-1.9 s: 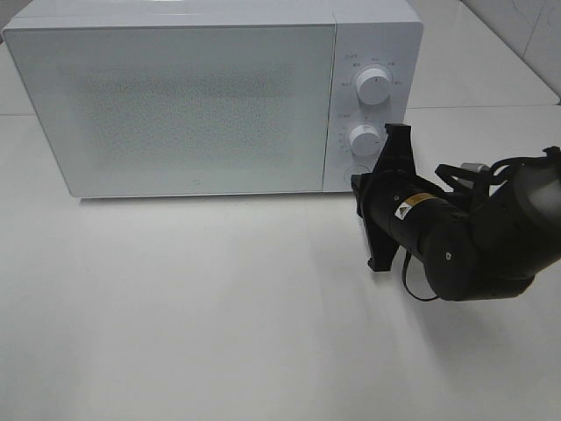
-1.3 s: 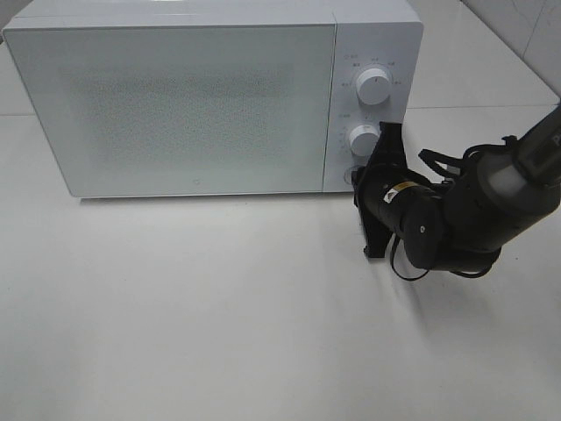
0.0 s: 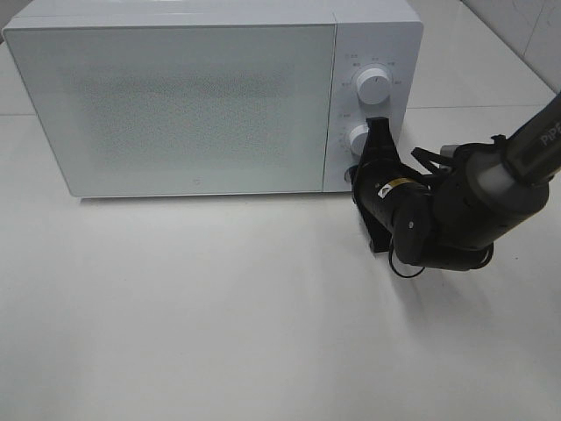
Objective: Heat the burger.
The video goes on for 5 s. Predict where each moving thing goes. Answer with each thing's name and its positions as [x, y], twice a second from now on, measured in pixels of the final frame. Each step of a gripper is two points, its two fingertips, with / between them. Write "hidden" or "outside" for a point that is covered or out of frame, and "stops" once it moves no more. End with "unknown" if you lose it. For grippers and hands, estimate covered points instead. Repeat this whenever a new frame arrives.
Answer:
white microwave door: [179, 111] [165, 147] [121, 182] [105, 189] stops
right gripper: [355, 171]/[354, 178] [353, 172]/[352, 179] [353, 172]/[352, 179] [355, 171]/[354, 178] [350, 181]/[350, 188] [353, 176]/[354, 183] [359, 167]/[359, 176] [369, 169]/[371, 181] [394, 174]/[399, 191] [427, 153]/[439, 191] [411, 146]/[420, 201]

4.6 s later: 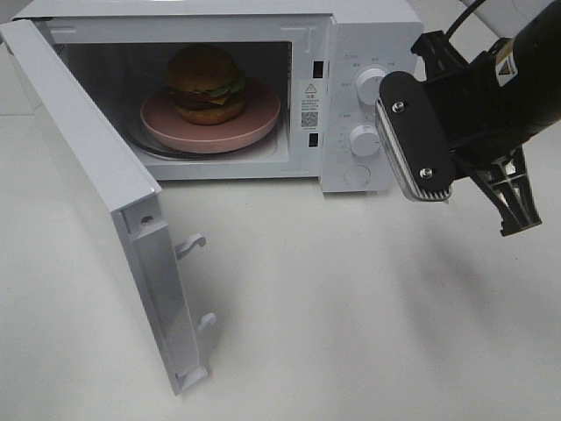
right gripper: [434, 149]/[447, 191] [405, 145]/[413, 203] [366, 127]/[378, 186] [328, 125]/[337, 180] [289, 123]/[296, 174] [254, 122]/[260, 170] [237, 128]/[242, 173] [226, 128]/[230, 172] [220, 128]/[222, 171] [223, 132]/[227, 170] [226, 144]/[227, 159]

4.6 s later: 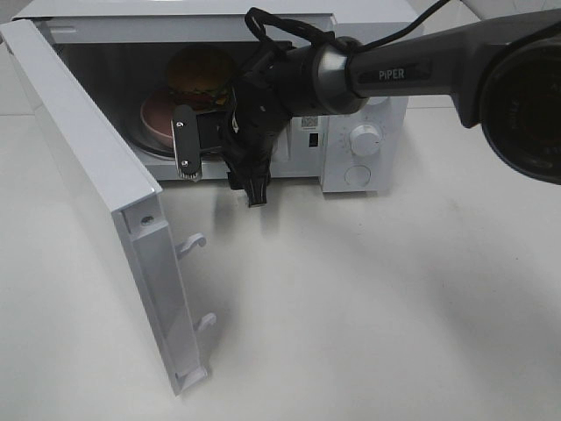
pink plate: [210, 115] [216, 119] [215, 130] [214, 141] [212, 152] [218, 154] [227, 156] [240, 158] [252, 160] [271, 161] [297, 164]
burger: [206, 85] [213, 89] [208, 100] [203, 111] [198, 122] [204, 121] [216, 119] [230, 117] [245, 115] [266, 113] [293, 113]
right gripper: [224, 133]/[229, 169] [226, 146]/[227, 156] [232, 156]/[233, 165] [238, 165]/[240, 174] [244, 175]/[246, 183] [255, 180]/[258, 189] [268, 184]/[271, 193] [284, 187]/[287, 196] [299, 190]/[302, 199] [320, 193]/[324, 203] [348, 203]/[353, 213]

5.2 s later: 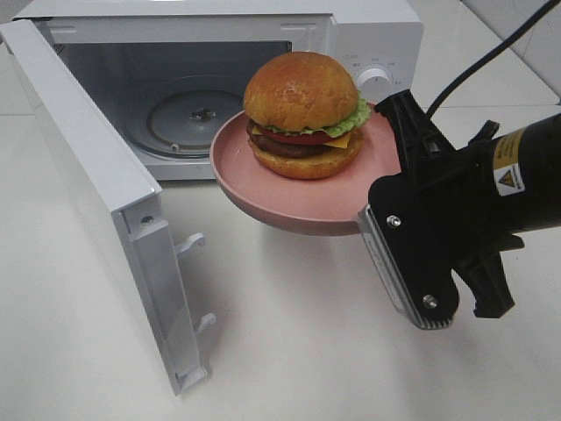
pink plate: [309, 168] [345, 177] [388, 184] [447, 173] [504, 178] [553, 177] [559, 186] [559, 203] hidden hidden hidden
burger: [304, 116] [337, 121] [375, 125] [432, 110] [494, 119] [551, 122] hidden hidden hidden hidden hidden
right gripper: [361, 210]/[366, 220] [397, 229]/[406, 242] [436, 241]/[447, 264] [487, 233]/[496, 258] [533, 236]/[537, 258] outside outside [559, 237]/[559, 249] [559, 243]/[559, 255] [559, 250]/[559, 262] [559, 261]/[559, 274]

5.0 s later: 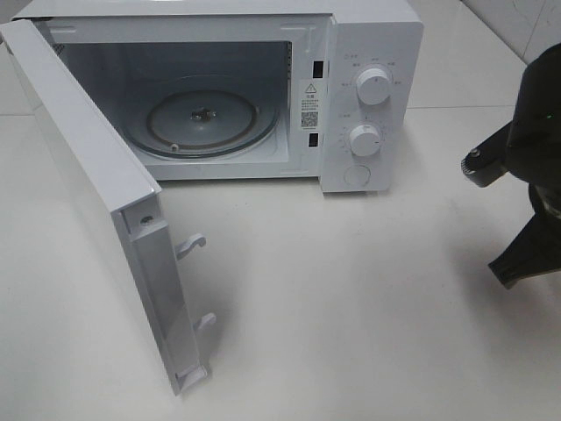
right gripper: [559, 261]/[559, 274] [554, 281]/[552, 293] [545, 299]/[541, 312] [542, 299]/[534, 318] [538, 260]/[522, 289] outside outside outside outside outside outside

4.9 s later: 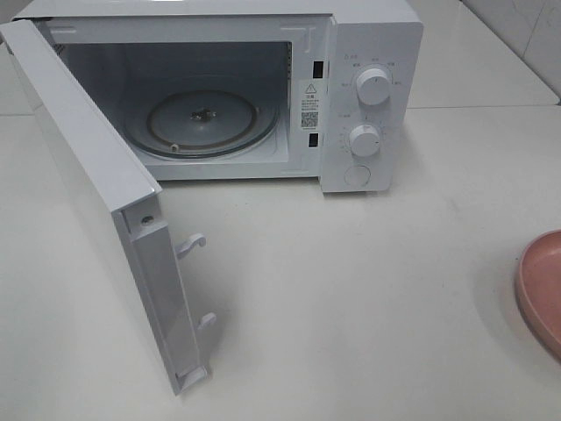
white microwave door: [105, 189] [105, 189] [105, 189] [105, 189] [105, 189] [105, 189] [105, 189] [164, 133] [178, 120] [179, 114] [179, 111]
left gripper: outside outside outside outside outside outside [40, 127]/[45, 135] [94, 110]/[98, 118] [146, 104]/[151, 112] [204, 108]/[208, 115] [256, 111]/[260, 118]

